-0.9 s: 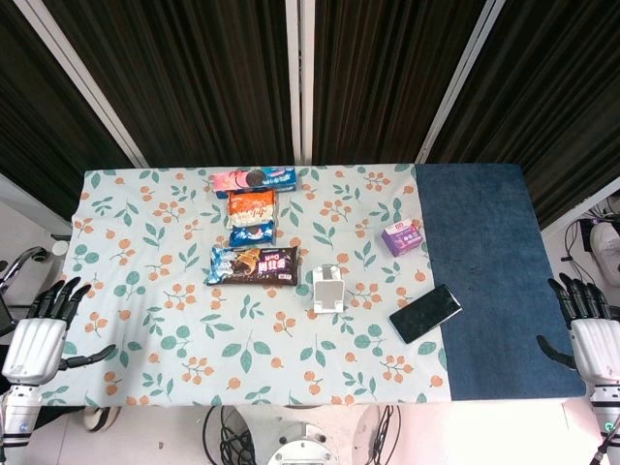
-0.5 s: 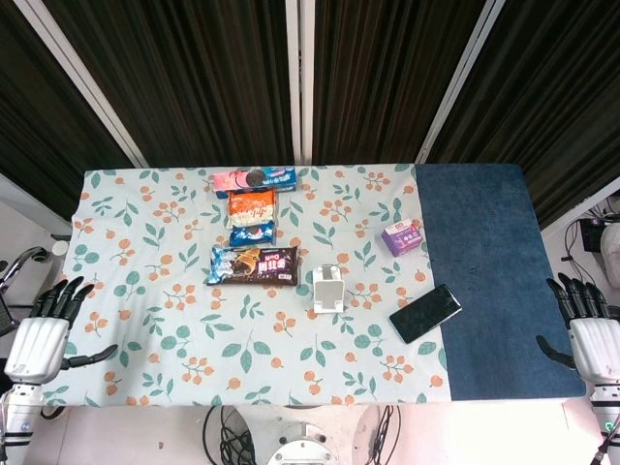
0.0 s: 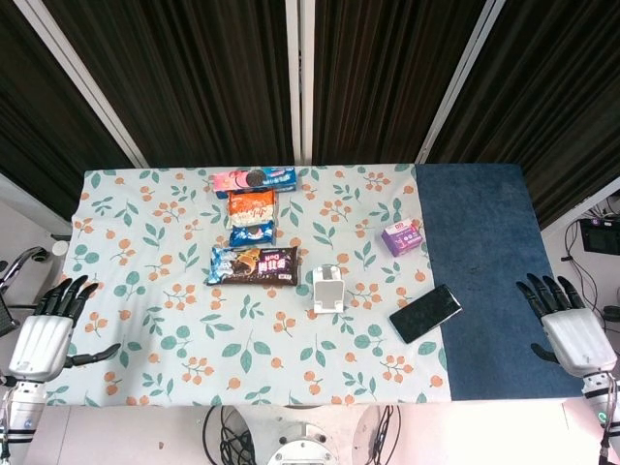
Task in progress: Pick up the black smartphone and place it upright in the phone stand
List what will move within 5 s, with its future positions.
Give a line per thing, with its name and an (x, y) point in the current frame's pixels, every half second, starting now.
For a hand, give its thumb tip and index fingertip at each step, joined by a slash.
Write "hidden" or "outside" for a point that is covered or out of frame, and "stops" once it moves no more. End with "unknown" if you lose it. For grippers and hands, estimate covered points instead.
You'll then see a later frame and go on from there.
black smartphone: (425, 314) (425, 314) (425, 314) (425, 314) (425, 314) (425, 314) (425, 314) (424, 314) (424, 311) (422, 301) (412, 268)
right robot hand: (532, 345)/(517, 283) (479, 321)/(455, 286) (463, 330)/(426, 287) (455, 329)/(415, 284) (449, 324)/(413, 284) (447, 323)/(418, 291) (445, 323)/(417, 293) (443, 323)/(417, 294) (445, 320)/(418, 291) (442, 310)/(418, 279) (432, 277)/(411, 247)

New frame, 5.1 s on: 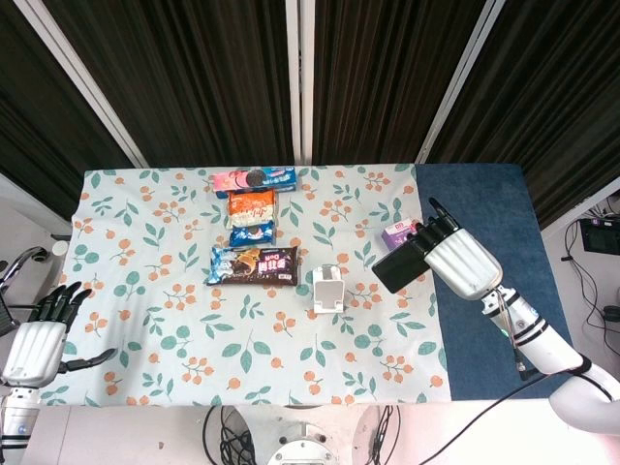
black smartphone: (410, 260) (361, 260) (344, 277) (338, 275) (332, 281) (333, 288) (329, 292) (330, 291) (332, 288) stops
left robot hand: (114, 350)/(91, 290) (110, 349)/(87, 291) (109, 349)/(86, 290) (104, 352)/(80, 293) stops
right robot hand: (430, 268)/(408, 238) (386, 254)/(342, 248) (366, 266)/(323, 261) (359, 263)/(317, 256) (354, 272)/(313, 261) (354, 279)/(314, 268) (350, 283)/(311, 273) (349, 281)/(311, 272) (351, 280)/(309, 271) (356, 278)/(297, 271) (375, 270)/(312, 256)

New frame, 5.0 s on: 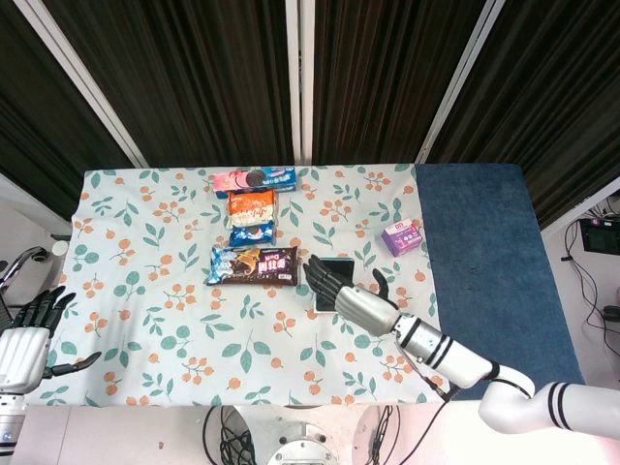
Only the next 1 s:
left robot hand: (101, 353)/(76, 294) (107, 353)/(82, 294) (111, 350)/(88, 290)
right robot hand: (375, 270)/(312, 256) (438, 264)/(421, 241) (544, 350)/(559, 294)

